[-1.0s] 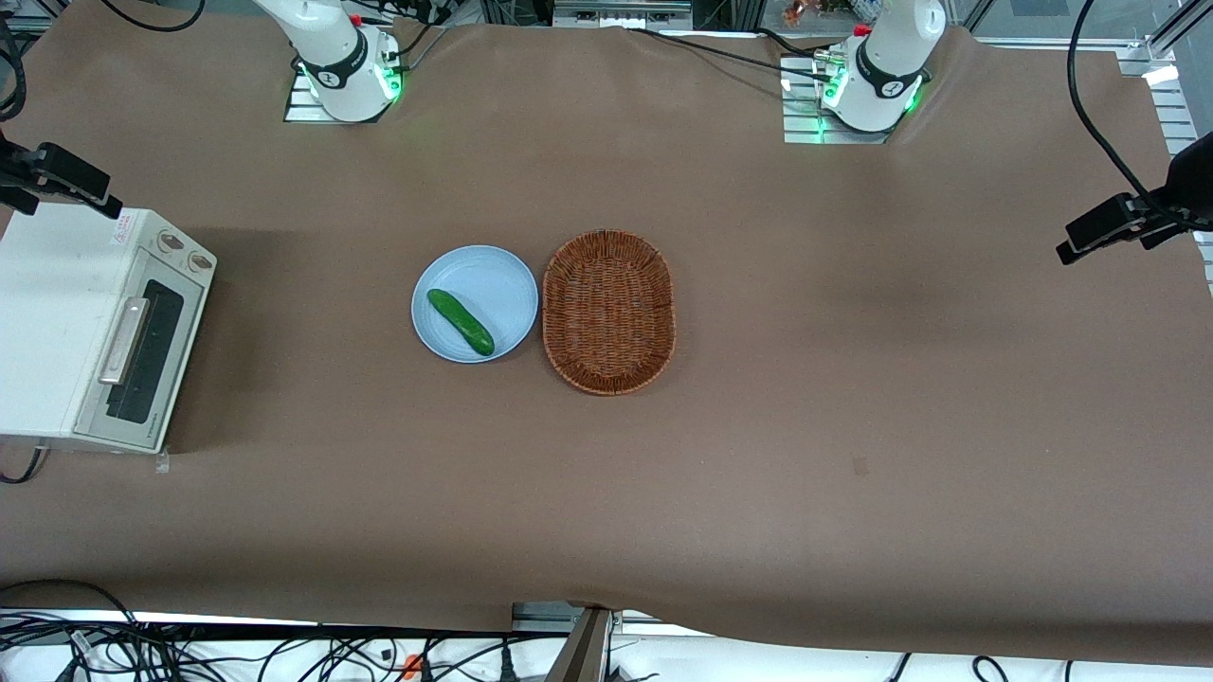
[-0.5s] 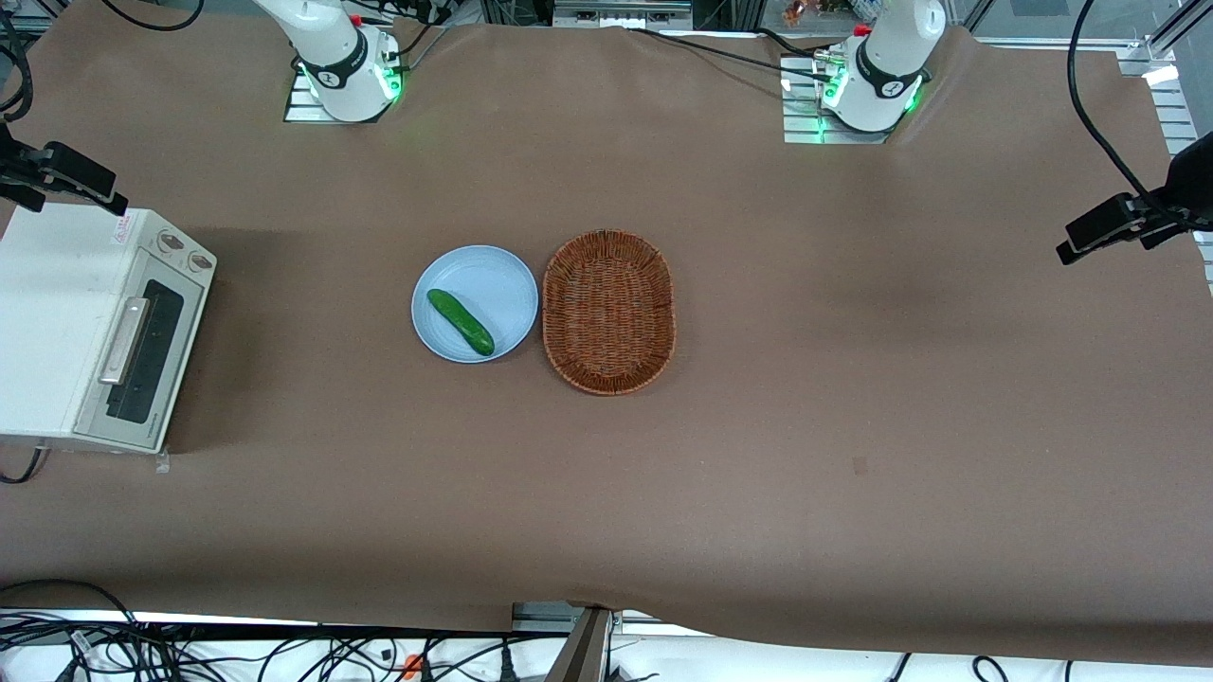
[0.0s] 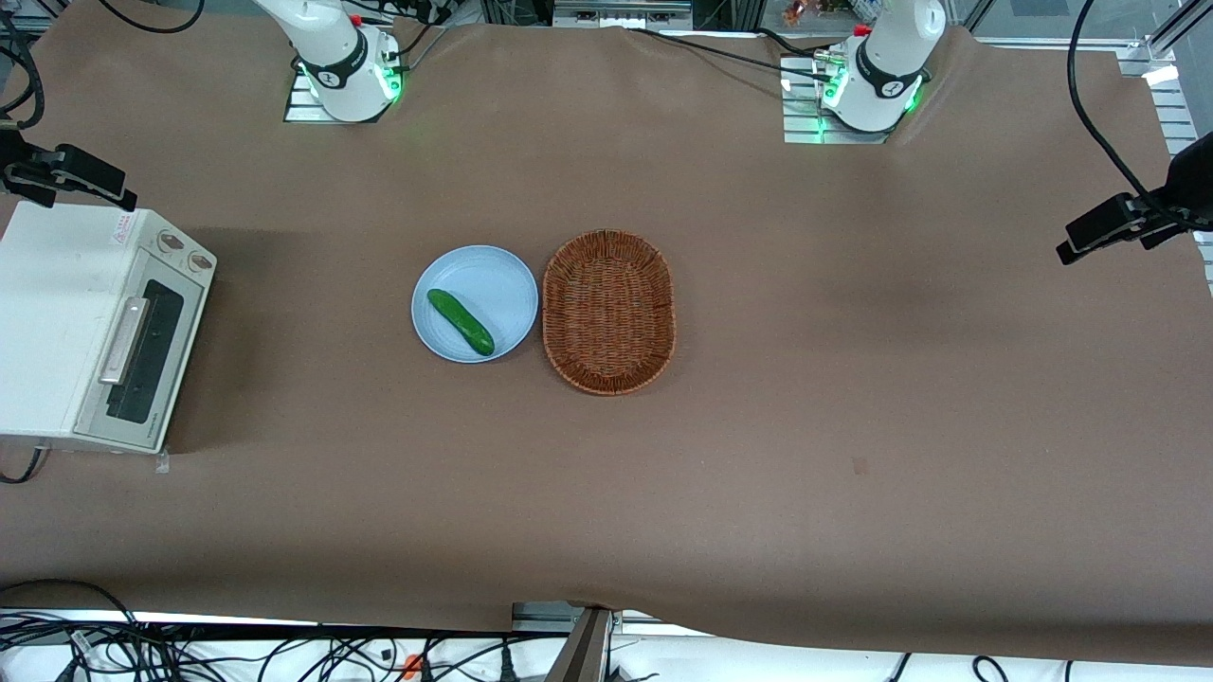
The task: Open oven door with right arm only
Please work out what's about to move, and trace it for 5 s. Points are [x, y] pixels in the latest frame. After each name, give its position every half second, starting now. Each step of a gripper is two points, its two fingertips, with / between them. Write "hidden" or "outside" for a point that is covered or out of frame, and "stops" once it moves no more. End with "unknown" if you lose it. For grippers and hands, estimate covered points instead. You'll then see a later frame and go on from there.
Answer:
toaster oven door: [144, 352] [144, 352] [144, 352] [144, 352] [144, 352] [144, 352] [144, 352] [144, 352] [152, 353] [186, 358] [212, 364]
gripper: [57, 202]/[131, 206] [87, 223]/[133, 227] [116, 235]/[116, 235] [61, 283]/[62, 283] [102, 329]/[103, 330] [113, 329]/[114, 329] [113, 330]/[114, 330] [121, 335]/[122, 335] [137, 336]/[137, 336] [210, 345]/[211, 345] [256, 361]/[256, 361]

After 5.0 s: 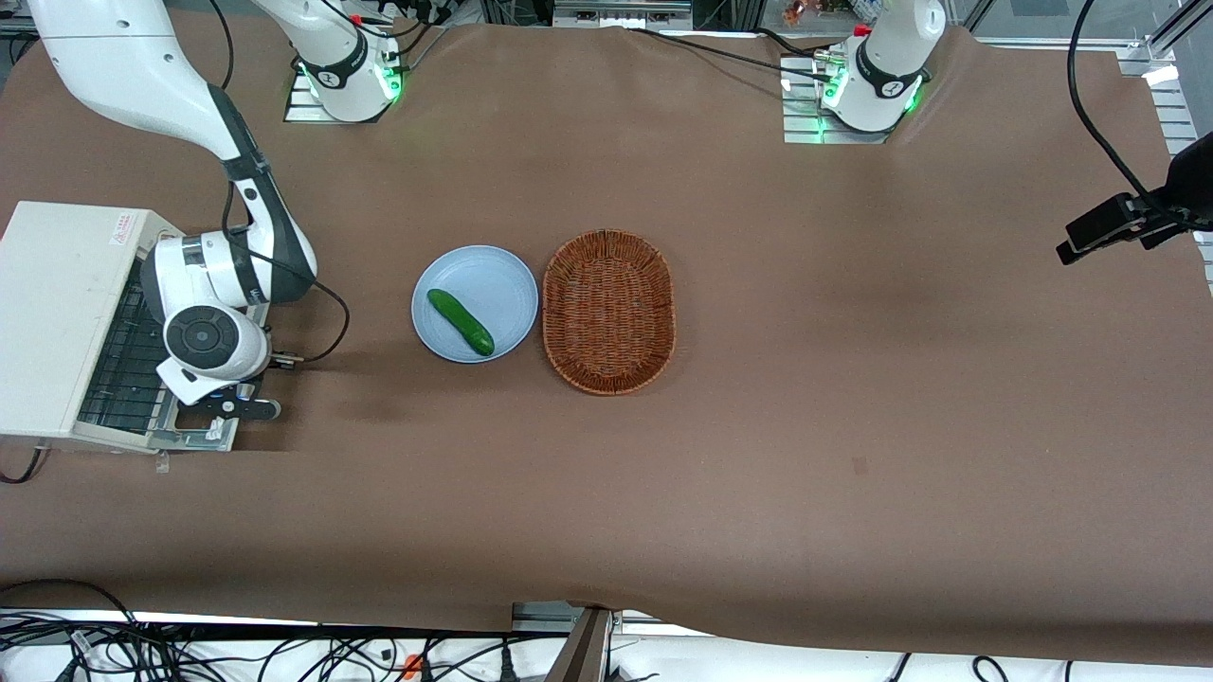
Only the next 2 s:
gripper: [256, 361]/[257, 361] [290, 365]/[290, 365] [286, 348]/[304, 350] [153, 260]/[225, 263] [94, 224]/[164, 228]

